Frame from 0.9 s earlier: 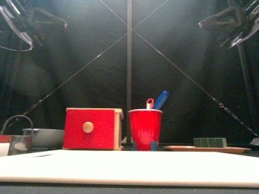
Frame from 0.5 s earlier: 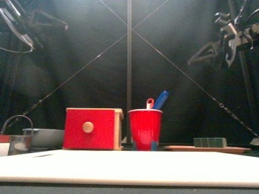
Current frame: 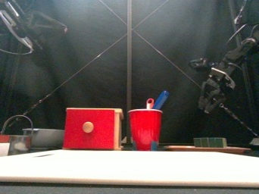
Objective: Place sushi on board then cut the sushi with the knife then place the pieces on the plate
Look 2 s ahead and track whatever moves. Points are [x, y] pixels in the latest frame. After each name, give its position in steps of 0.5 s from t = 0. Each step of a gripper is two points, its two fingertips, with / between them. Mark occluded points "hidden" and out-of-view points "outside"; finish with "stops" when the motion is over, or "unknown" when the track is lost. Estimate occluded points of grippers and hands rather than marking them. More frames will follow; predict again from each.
green toy sushi roll: [210, 143] [210, 143] [210, 142] [225, 120] [215, 106]
left gripper: [66, 30]/[42, 49] [65, 36]/[41, 56] [63, 42]/[39, 62] [60, 52]/[34, 68] [59, 57]/[32, 71]
right gripper: [200, 108]/[207, 113] [205, 128]/[210, 131] [209, 143]/[212, 145] [224, 121]/[230, 119] [210, 106]/[222, 105]

